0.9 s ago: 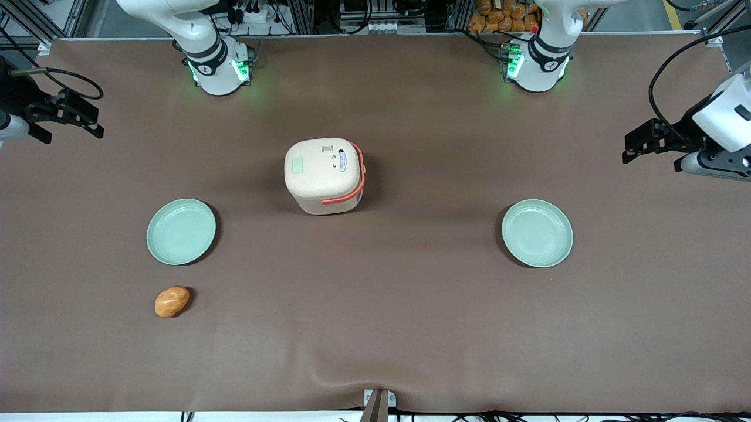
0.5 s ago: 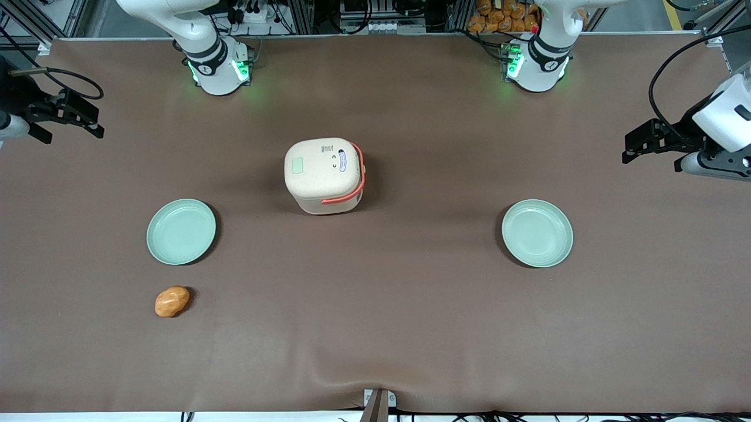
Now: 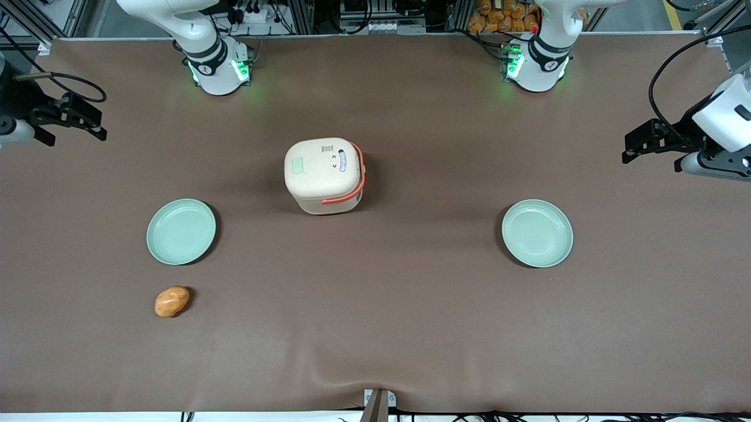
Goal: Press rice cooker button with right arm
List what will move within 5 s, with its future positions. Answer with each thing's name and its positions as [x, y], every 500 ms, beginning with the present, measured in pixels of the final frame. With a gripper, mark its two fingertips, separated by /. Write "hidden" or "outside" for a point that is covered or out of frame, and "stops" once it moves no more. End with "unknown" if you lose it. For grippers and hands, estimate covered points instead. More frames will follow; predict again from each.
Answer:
gripper: [56, 142]/[104, 137] [92, 143]/[139, 138] [158, 141]/[204, 138] [212, 149]/[256, 146] [246, 158]/[281, 155] [280, 158]/[284, 158] [292, 161]/[292, 161] [296, 162]/[296, 162] [297, 164]/[298, 164] [298, 165]/[299, 165] [291, 152]/[291, 152]

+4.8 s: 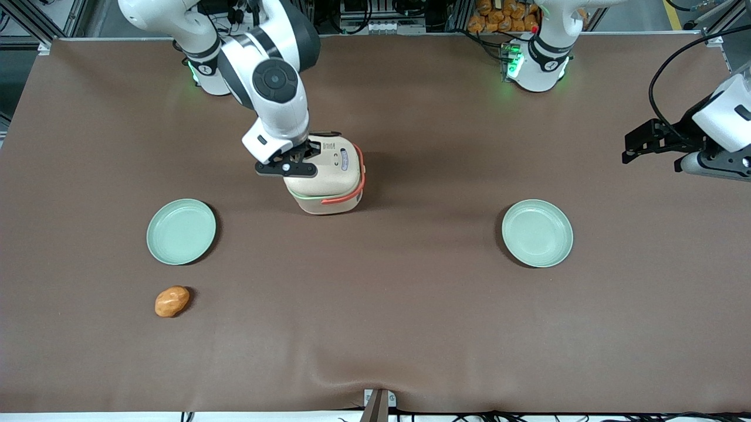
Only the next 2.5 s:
gripper: [296, 160]/[296, 160] [265, 149]/[266, 149] [177, 157]/[201, 157] [87, 153]/[135, 150] [49, 129]/[98, 129] [58, 132]/[103, 129]

